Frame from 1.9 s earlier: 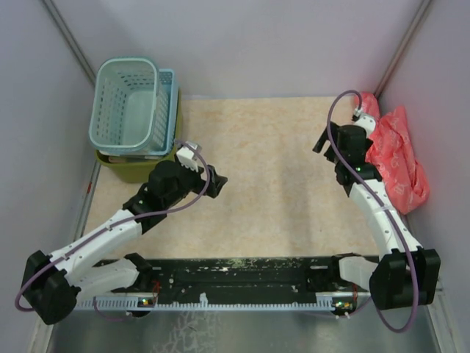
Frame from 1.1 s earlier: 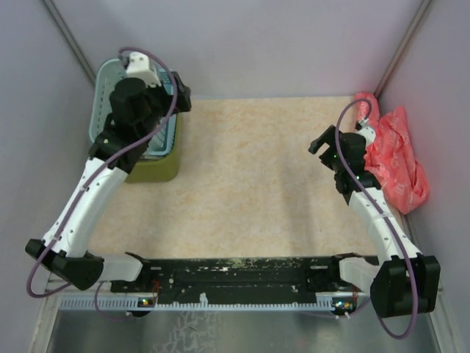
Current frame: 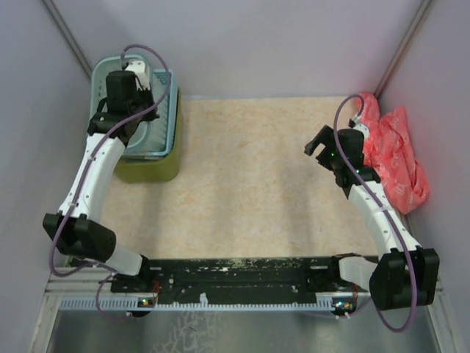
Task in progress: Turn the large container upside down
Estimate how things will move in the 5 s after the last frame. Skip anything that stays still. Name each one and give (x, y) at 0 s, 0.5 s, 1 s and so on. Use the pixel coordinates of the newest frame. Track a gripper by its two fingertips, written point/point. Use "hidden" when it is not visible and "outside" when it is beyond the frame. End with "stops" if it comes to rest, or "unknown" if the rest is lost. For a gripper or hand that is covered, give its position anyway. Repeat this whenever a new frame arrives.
large teal perforated basket: (128, 106) (175, 93) (249, 115) (272, 154) (276, 167) (276, 168) (274, 168) (261, 168) (256, 164) (254, 152) (276, 158)
robot's left gripper: (153, 107)/(155, 107) (150, 76)/(152, 77) (246, 128)/(247, 129) (270, 149)/(271, 149) (255, 143)/(266, 142) (240, 154)/(254, 158) (237, 183)/(252, 193) (224, 177)/(239, 185) (221, 173)/(223, 174) (216, 168)/(216, 168) (236, 176)/(241, 174)
robot's right gripper: (307, 146)/(328, 159) (307, 144)/(328, 156) (339, 125)/(366, 137) (312, 135)/(339, 141) (297, 165)/(319, 173) (304, 159)/(322, 172) (293, 166)/(304, 180) (280, 170)/(289, 184) (296, 155)/(307, 172) (296, 150)/(303, 167) (314, 137)/(330, 149)

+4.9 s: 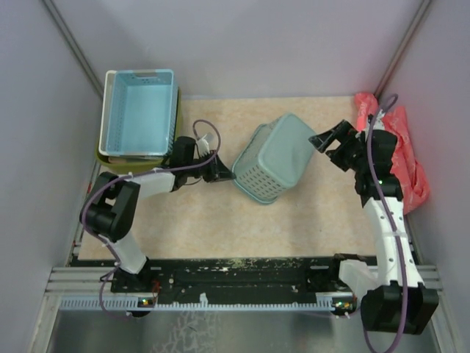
large teal perforated basket: (275, 158) (286, 155) (292, 149) (301, 140) (307, 135) (307, 134) (308, 132) (312, 127) (314, 121) (321, 118) (335, 117)
light blue shallow basket: (142, 113) (142, 113) (142, 113) (142, 113) (142, 113) (142, 113) (141, 106) (167, 94) (205, 96) (217, 114) (231, 128)
robot's left gripper: (234, 177)/(236, 176) (226, 143)/(244, 145) (155, 130)/(181, 126) (155, 143)/(181, 139) (161, 120)/(185, 116) (163, 116)/(173, 115) (163, 108)/(163, 108) (144, 78)/(144, 78) (201, 98)/(201, 98) (207, 112)/(207, 112) (220, 118)/(220, 118)
robot's right gripper: (311, 138)/(327, 151) (294, 157)/(314, 157) (243, 187)/(263, 179) (279, 154)/(302, 158) (282, 149)/(305, 154) (290, 153)/(314, 158) (258, 165)/(277, 163) (285, 146)/(304, 153) (288, 138)/(307, 145) (276, 124)/(277, 124) (301, 124)/(304, 125)

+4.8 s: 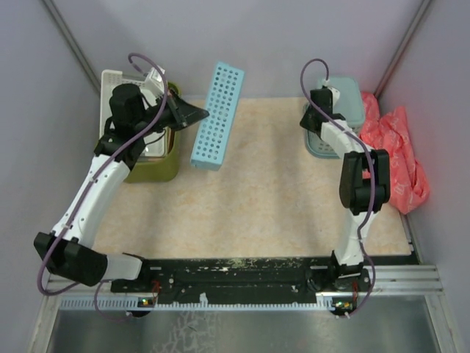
light blue shallow basket: (217, 116) (259, 152) (264, 155) (256, 151) (243, 152) (237, 153) (239, 152) (254, 135) (263, 125) (269, 125) (277, 125)
robot's left gripper: (209, 113)/(209, 113) (249, 144)/(249, 144) (255, 138)/(255, 138) (238, 139)/(242, 129) (225, 126)/(241, 120) (217, 128)/(236, 126) (149, 115)/(173, 110) (156, 134)/(178, 128) (157, 136)/(178, 131) (148, 138)/(171, 132) (150, 141)/(172, 135)
robot's right gripper: (303, 124)/(304, 124) (312, 135)/(337, 142) (321, 151)/(348, 159) (313, 156)/(338, 164) (287, 175)/(311, 178) (256, 196)/(278, 195) (201, 184)/(223, 179) (240, 163)/(263, 166) (214, 150)/(238, 150) (196, 129)/(219, 131) (224, 143)/(247, 145)

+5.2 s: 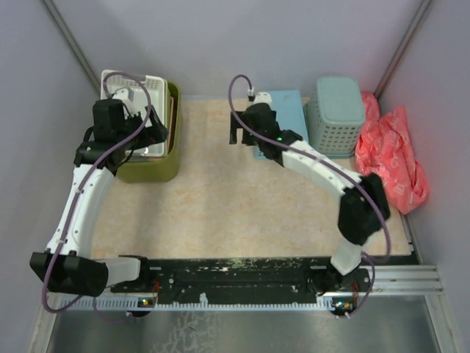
white shallow basket: (134, 114) (134, 114) (134, 114) (134, 114) (132, 114) (128, 105) (153, 73) (223, 116) (255, 161) (287, 207) (289, 211)
robot's left gripper: (142, 137)/(167, 131) (148, 123)/(165, 119) (152, 122)/(164, 121) (151, 122)/(165, 120) (158, 125)/(163, 125) (157, 115)/(157, 115) (166, 79)/(166, 79) (246, 146)/(246, 146) (273, 182)/(273, 182) (278, 198)/(278, 198) (257, 195)/(270, 188)
robot's right gripper: (232, 134)/(258, 133) (265, 166)/(291, 165) (263, 163)/(289, 163) (264, 165)/(290, 164) (262, 167)/(288, 166) (263, 166)/(289, 165) (280, 154)/(307, 157) (334, 138)/(360, 153) (351, 153)/(379, 170) (347, 156)/(376, 171) (335, 160)/(363, 172)

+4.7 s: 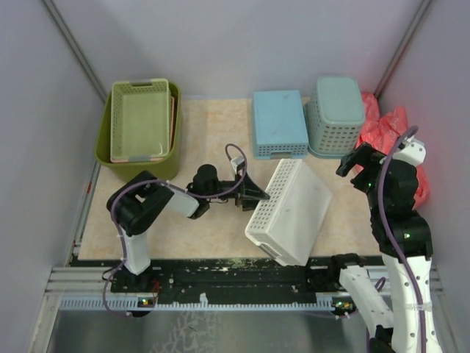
white shallow basket: (289, 210) (289, 212) (289, 213) (288, 212) (290, 211) (292, 211) (292, 211) (301, 213) (334, 217) (345, 218) (350, 217)
robot's left gripper: (267, 206)/(270, 197) (241, 189)/(260, 187) (237, 192)/(255, 196) (248, 204)/(262, 208) (264, 199)/(276, 203) (267, 192)/(278, 193) (215, 135)/(233, 137) (193, 141)/(215, 140) (196, 145)/(217, 144) (192, 141)/(214, 141) (181, 137)/(204, 135)
robot's right gripper: (345, 157)/(373, 171) (322, 174)/(350, 185) (313, 209)/(329, 220) (315, 212)/(321, 216) (319, 197)/(330, 204) (314, 172)/(330, 182) (258, 194)/(276, 198) (238, 201)/(258, 203) (288, 192)/(310, 198) (279, 201)/(301, 204) (301, 202)/(324, 208)

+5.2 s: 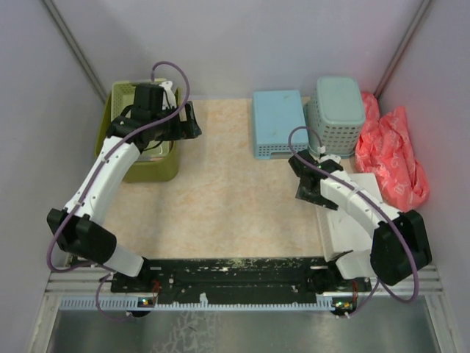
white shallow basket: (352, 217) (337, 214) (337, 214) (337, 214) (341, 215) (355, 218) stops
light green shallow basket: (140, 121) (140, 121) (140, 121) (137, 114) (130, 98) (160, 90) (238, 139) (260, 185) (265, 205) (267, 208) (273, 213)
robot's left gripper: (176, 134)/(199, 131) (157, 107)/(180, 103) (157, 116)/(171, 114) (166, 116)/(166, 116) (150, 88)/(150, 88) (152, 69)/(152, 69) (238, 154)/(238, 154) (256, 169)/(256, 169) (258, 191)/(258, 191) (250, 184)/(253, 182) (230, 182)/(248, 179)
robot's right gripper: (309, 199)/(332, 206) (283, 181)/(306, 187) (280, 184)/(303, 188) (280, 186)/(302, 190) (287, 194)/(311, 198) (294, 184)/(318, 190) (311, 137)/(338, 146) (317, 140)/(344, 149) (313, 144)/(340, 153) (310, 147)/(337, 156) (299, 172)/(325, 178)

